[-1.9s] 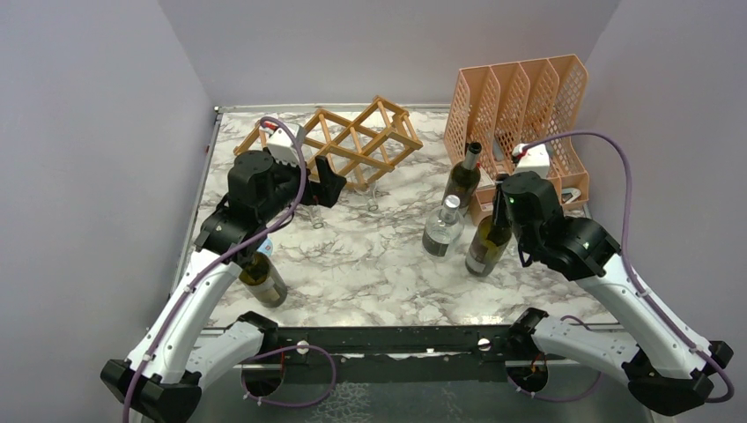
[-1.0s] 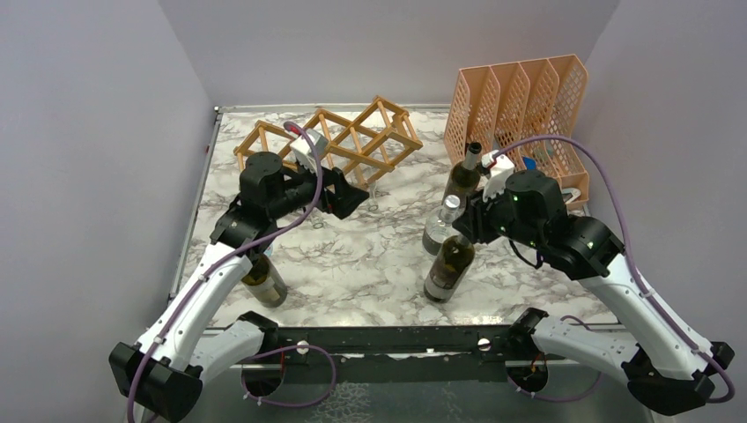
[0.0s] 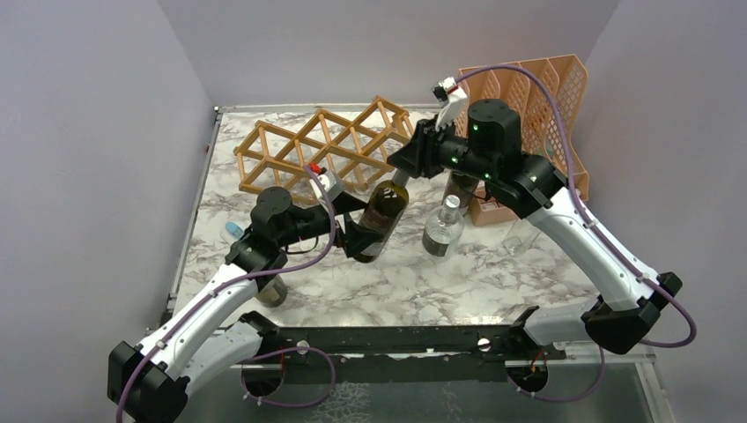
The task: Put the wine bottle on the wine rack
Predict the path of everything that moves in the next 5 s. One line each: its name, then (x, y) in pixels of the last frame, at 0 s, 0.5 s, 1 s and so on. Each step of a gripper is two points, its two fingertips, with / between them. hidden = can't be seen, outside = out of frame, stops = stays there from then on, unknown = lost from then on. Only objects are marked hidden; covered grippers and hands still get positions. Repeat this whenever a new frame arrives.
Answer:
green wine bottle with brown label: (382, 216) (373, 214) (372, 215) (374, 200) (375, 178) (374, 160) (373, 156) (376, 159) (376, 160) (377, 157) (394, 141)
robot's left gripper: (369, 205)/(384, 233) (370, 203)/(387, 229) (376, 211)/(388, 238) (375, 205)/(385, 233) (363, 154)/(381, 186) (359, 140)/(363, 171) (377, 131)/(372, 156) (385, 136)/(377, 158) (391, 140)/(381, 160) (389, 135)/(379, 161) (380, 116)/(379, 145)
robot's right gripper: (389, 159)/(396, 156) (379, 155)/(386, 152) (378, 157)/(383, 152) (382, 157)/(387, 150) (407, 156)/(423, 132) (437, 151)/(462, 130) (419, 192)/(440, 173) (413, 204)/(426, 194) (405, 210)/(418, 200) (404, 210)/(410, 205) (414, 185)/(422, 182)

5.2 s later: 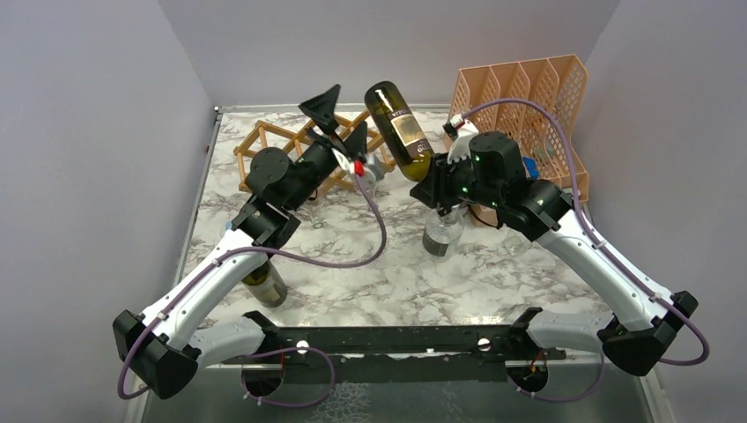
green wine bottle with brown label: (402, 134) (361, 179) (362, 201) (356, 197) (351, 191) (345, 183) (335, 168) (330, 158) stops
robot's left gripper: (339, 85)/(364, 120) (270, 95)/(319, 97) (260, 127)/(305, 121) (263, 133)/(309, 130) (273, 137)/(318, 140) (282, 140)/(325, 146) (288, 143)/(331, 152) (292, 146)/(334, 157) (290, 146)/(332, 158) (290, 143)/(332, 156) (263, 118)/(310, 129)
robot's right gripper: (412, 191)/(421, 188) (386, 227)/(393, 222) (385, 246)/(393, 242) (376, 243)/(384, 240) (367, 235)/(375, 233) (350, 224)/(359, 224) (334, 208)/(343, 208) (328, 197)/(336, 198) (321, 190)/(339, 190) (323, 190)/(348, 189) (325, 196)/(346, 183)

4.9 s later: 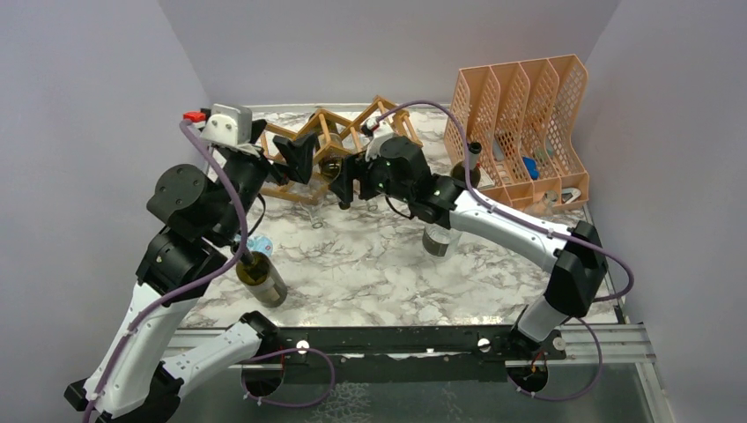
green wine bottle with pale label: (261, 278) (261, 278) (261, 278) (263, 278) (283, 274) (338, 259) (372, 246) (387, 248) (388, 259) (385, 265) (386, 268)
robot's left gripper: (267, 120)/(314, 131) (244, 115)/(293, 125) (229, 118)/(279, 127) (225, 120)/(274, 127) (226, 122)/(276, 128) (259, 142)/(305, 149) (312, 199)/(345, 215) (351, 218)/(370, 250) (381, 240)/(384, 277) (389, 250)/(388, 287) (395, 259)/(393, 292)
robot's right gripper: (329, 188)/(352, 178) (281, 262)/(291, 235) (244, 270)/(254, 241) (239, 262)/(242, 249) (262, 256)/(265, 246) (327, 238)/(333, 229) (372, 219)/(380, 212) (388, 219)/(396, 212) (390, 229)/(396, 220) (386, 236)/(391, 227) (391, 241)/(395, 230)

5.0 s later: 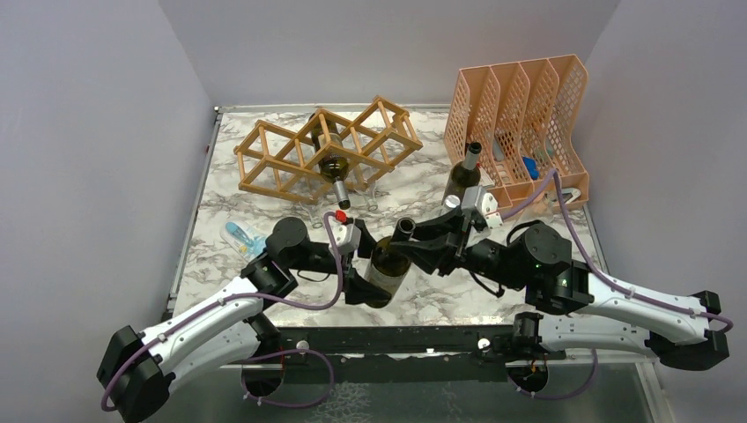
green wine bottle with pale label: (386, 268) (386, 245) (376, 230) (359, 225) (354, 223) (352, 224) (352, 220) (364, 205) (383, 184) (399, 172) (401, 190)
robot's left gripper: (395, 259)/(393, 292) (391, 236)/(395, 268) (374, 200)/(378, 230) (360, 207)/(354, 229) (357, 206)/(351, 227) (357, 207)/(351, 227) (355, 205)/(350, 232) (357, 188)/(360, 218) (320, 148)/(358, 173) (337, 175)/(374, 186) (329, 172)/(367, 181)
robot's right gripper: (391, 241)/(395, 230) (402, 248)/(413, 213) (425, 231)/(440, 196) (396, 249)/(421, 225) (391, 268)/(412, 245) (381, 269)/(393, 255) (386, 264)/(393, 256) (400, 247)/(408, 239) (416, 209)/(426, 205) (418, 226)/(428, 222) (416, 240)/(426, 237)

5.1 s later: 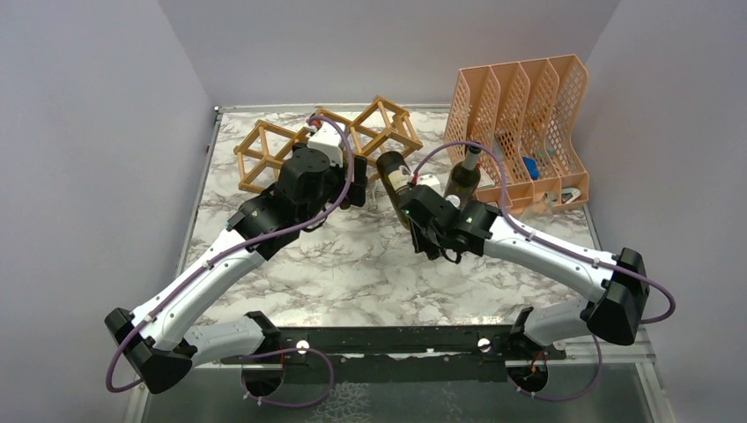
green wine bottle with pale label: (402, 193) (397, 185) (393, 176) (390, 163) (386, 149) (383, 138) stops
clear glass bottle with dark label: (441, 230) (441, 230) (441, 230) (441, 230) (441, 230) (441, 230) (441, 230) (441, 230) (441, 230) (438, 231) (421, 233)
robot's left gripper: (326, 169)/(365, 178) (318, 165)/(357, 174) (315, 166)/(354, 175) (312, 166)/(352, 175) (311, 164)/(352, 173) (311, 164)/(352, 173) (311, 164)/(351, 173) (312, 166)/(352, 176) (325, 173)/(363, 186) (327, 175)/(364, 187) (328, 179)/(365, 190)
robot's right gripper: (416, 240)/(426, 238) (408, 231)/(418, 229) (402, 219)/(412, 217) (398, 196)/(407, 194) (393, 186)/(402, 183) (384, 174)/(401, 168) (382, 168)/(405, 161) (415, 169)/(440, 162) (440, 199)/(465, 193) (438, 209)/(454, 204) (429, 212)/(439, 207)

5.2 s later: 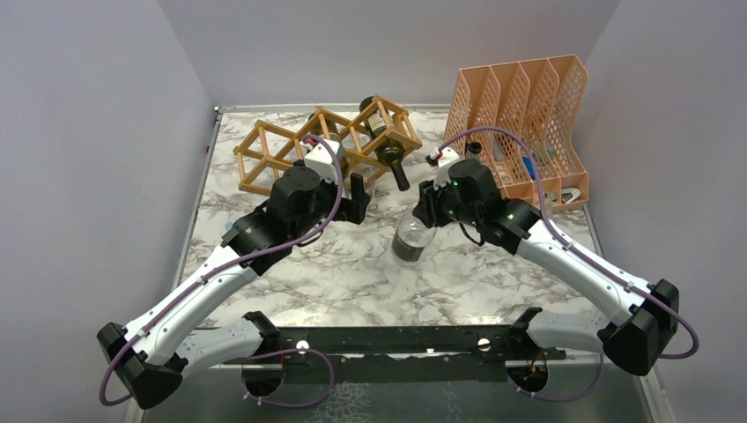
clear glass bottle with dark label: (414, 234) (379, 250) (367, 263) (360, 267) (354, 264) (353, 260) (351, 257) (351, 254) (351, 252) (347, 238) (341, 221)
robot's left gripper: (333, 186)/(369, 196) (337, 187)/(372, 196) (339, 188)/(374, 197) (342, 190)/(376, 199) (324, 208)/(359, 214) (313, 233)/(347, 236) (317, 236)/(351, 240) (317, 237)/(350, 240) (313, 232)/(347, 234) (294, 207)/(331, 207) (257, 160)/(300, 158)
robot's right gripper: (414, 212)/(424, 207) (383, 229)/(390, 223) (394, 253)/(399, 245) (394, 272)/(399, 265) (389, 283)/(394, 276) (388, 285)/(394, 278) (385, 281)/(393, 270) (378, 280)/(384, 270) (378, 276)/(383, 269) (394, 279)/(400, 271) (381, 270)/(387, 263)

